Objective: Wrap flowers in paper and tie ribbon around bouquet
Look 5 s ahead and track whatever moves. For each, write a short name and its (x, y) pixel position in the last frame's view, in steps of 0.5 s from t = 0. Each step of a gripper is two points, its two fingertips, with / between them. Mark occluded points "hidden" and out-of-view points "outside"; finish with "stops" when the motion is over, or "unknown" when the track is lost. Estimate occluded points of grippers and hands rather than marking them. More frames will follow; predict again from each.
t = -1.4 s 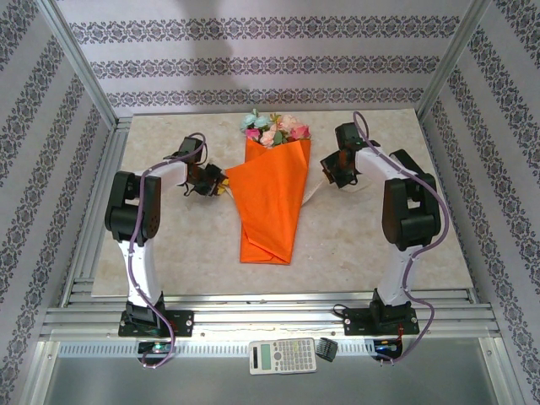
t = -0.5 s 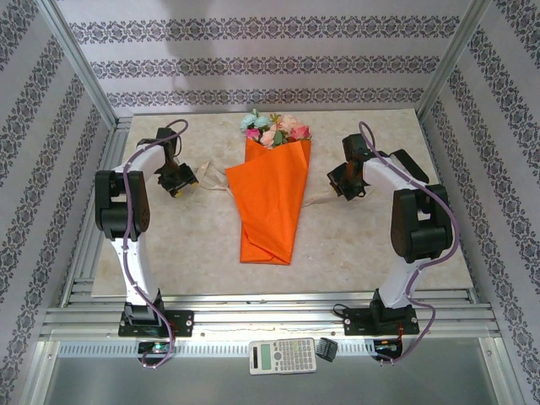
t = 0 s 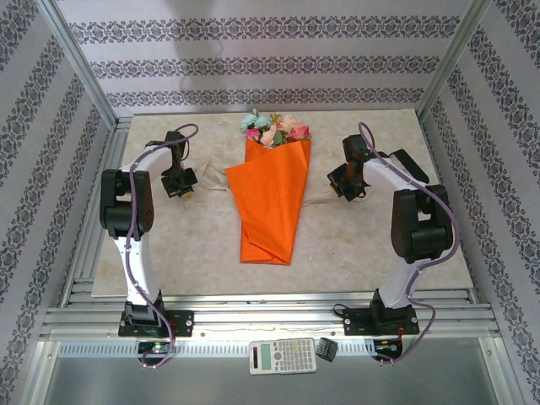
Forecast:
cream ribbon: (272, 196) (264, 197) (257, 197) (250, 198) (252, 201) (252, 203) (255, 203) (257, 202) (257, 199) (257, 195) (257, 194)
robot's left gripper: (186, 195)/(187, 195) (150, 176)/(150, 176) (134, 145)/(134, 145) (152, 120)/(152, 120) (172, 178)/(172, 178) (193, 209)/(197, 199) (214, 217)/(216, 205) (223, 204)/(224, 193) (224, 193)/(224, 192) (213, 194)/(215, 183) (214, 195)/(221, 186)
robot's right gripper: (335, 191)/(335, 191) (343, 184)/(343, 185) (347, 178)/(347, 178) (348, 163)/(348, 163) (350, 183)/(357, 194) (311, 195)/(316, 206) (312, 193)/(315, 201) (313, 194)/(314, 196) (313, 193)/(313, 193) (313, 186)/(315, 193) (314, 183)/(318, 194)

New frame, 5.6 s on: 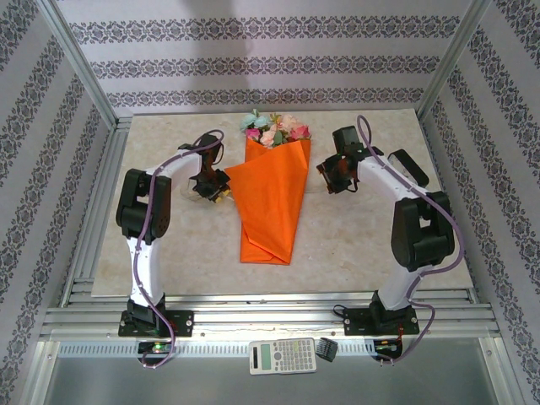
cream ribbon: (259, 194) (256, 191) (264, 180) (283, 177) (291, 179) stops
robot's left gripper: (220, 199)/(224, 195) (209, 188)/(209, 188) (245, 113)/(245, 113) (337, 129)/(337, 128) (331, 148)/(341, 136) (276, 168)/(284, 155) (234, 198)/(238, 182) (232, 189)/(235, 176) (237, 190)/(240, 177) (243, 191)/(248, 177) (236, 194)/(241, 178)
robot's right gripper: (321, 174)/(326, 185) (325, 175)/(331, 185) (332, 177)/(339, 186) (357, 188)/(364, 198) (366, 185)/(373, 196) (362, 174)/(369, 184) (362, 176)/(365, 181) (362, 174)/(362, 174) (359, 162)/(368, 174) (358, 168)/(366, 178) (357, 178)/(358, 178)

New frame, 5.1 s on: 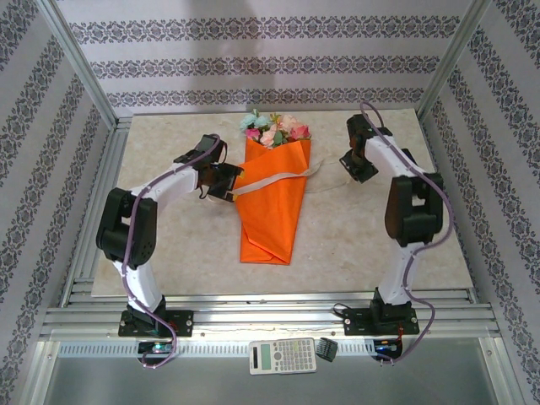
cream ribbon: (289, 179) (284, 178) (282, 179) (278, 183) (275, 187) stops
robot's left gripper: (236, 194)/(241, 178) (235, 198)/(239, 183) (237, 188)/(238, 188) (244, 180)/(244, 180) (260, 183)/(260, 183) (258, 186)/(258, 186) (260, 186)/(260, 186) (261, 177)/(261, 177) (260, 167)/(260, 166) (246, 168)/(260, 159) (242, 187)/(258, 184)
robot's right gripper: (356, 175)/(356, 175) (340, 168)/(341, 168) (325, 165)/(325, 165) (285, 149)/(285, 149) (251, 159)/(251, 159) (259, 177)/(259, 177) (260, 188)/(262, 188) (264, 177)/(273, 180) (278, 169)/(288, 172) (316, 165)/(327, 171) (314, 173)/(324, 180)

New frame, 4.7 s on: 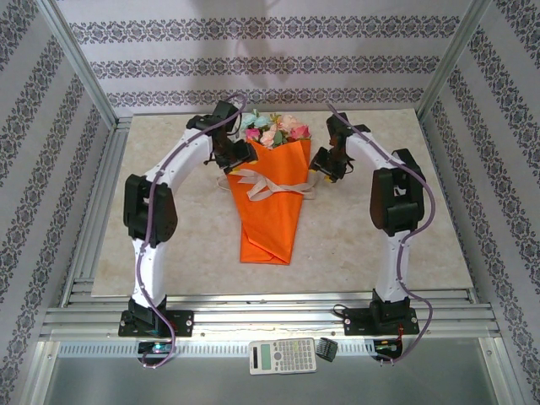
robot's left gripper: (239, 169)/(253, 163) (247, 192)/(263, 191) (253, 194)/(255, 194) (223, 183)/(223, 183) (183, 192)/(184, 191) (190, 196)/(199, 185) (216, 199)/(221, 186) (221, 198)/(223, 191) (222, 195)/(223, 193) (221, 189)/(221, 189) (206, 174)/(206, 174)
robot's right gripper: (314, 172)/(325, 178) (313, 173)/(323, 180) (316, 181)/(318, 182) (335, 170)/(335, 170) (357, 162)/(358, 162) (356, 172)/(356, 172) (355, 176)/(355, 176) (336, 183)/(346, 192) (302, 183)/(305, 196) (303, 189)/(303, 189) (336, 190)/(336, 190)

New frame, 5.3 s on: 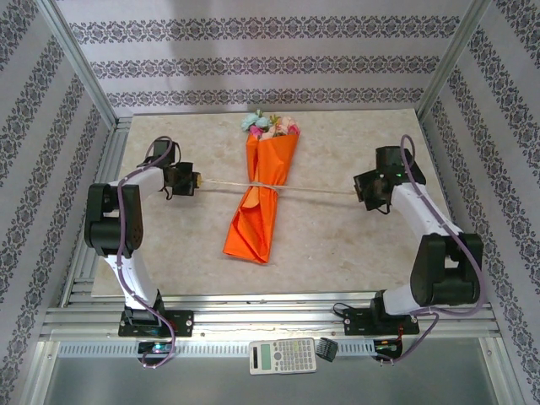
flower bouquet in orange paper: (264, 186) (270, 192) (271, 194) (270, 196) (270, 200) (268, 203) (267, 204) stops
cream ribbon: (275, 187) (284, 193) (286, 196) (286, 199) (285, 204) (284, 209) (283, 211) (292, 217) (300, 220) stops
robot's left gripper: (198, 181)/(198, 181) (198, 186)/(198, 186) (189, 188)/(189, 188) (183, 188)/(183, 188) (176, 191)/(176, 191) (173, 196)/(173, 195) (171, 197)/(171, 197) (200, 180)/(200, 180) (216, 159)/(216, 158) (215, 162)/(215, 162) (209, 162)/(209, 162)
robot's right gripper: (358, 192)/(358, 192) (380, 196)/(380, 196) (391, 199)/(391, 199) (396, 208)/(396, 209) (400, 213)/(400, 213) (401, 219)/(401, 219) (403, 221)/(403, 222) (387, 220)/(387, 220) (344, 194)/(357, 204) (231, 198)/(241, 190) (225, 197)/(225, 197)

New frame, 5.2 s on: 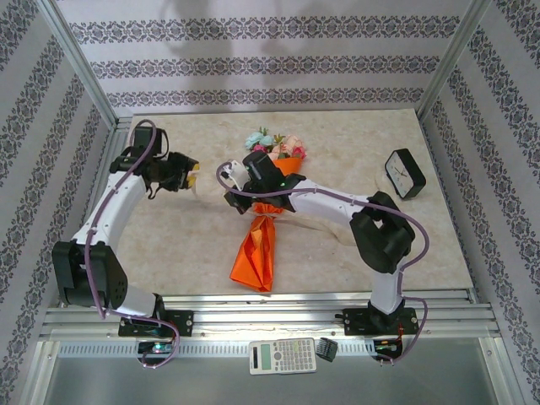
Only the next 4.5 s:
flower bouquet in orange paper: (267, 208) (265, 208) (265, 208) (265, 208) (265, 208) (264, 207) (261, 203) stops
cream ribbon: (299, 221) (302, 222) (302, 222) (304, 222) (306, 223) (309, 223) stops
robot's left gripper: (194, 177)/(197, 169) (217, 206)/(224, 187) (225, 207)/(229, 194) (227, 206)/(227, 206) (241, 187)/(241, 187) (260, 188)/(260, 188) (279, 202)/(279, 202) (271, 193)/(271, 193) (271, 189)/(271, 189) (271, 189)/(271, 189)
robot's right gripper: (226, 197)/(226, 197) (229, 202)/(229, 202) (230, 203)/(230, 203) (246, 205)/(255, 198) (369, 208)/(380, 217) (373, 213)/(384, 222) (391, 205)/(403, 214) (387, 205)/(400, 211) (391, 216)/(403, 222) (395, 217)/(407, 227)

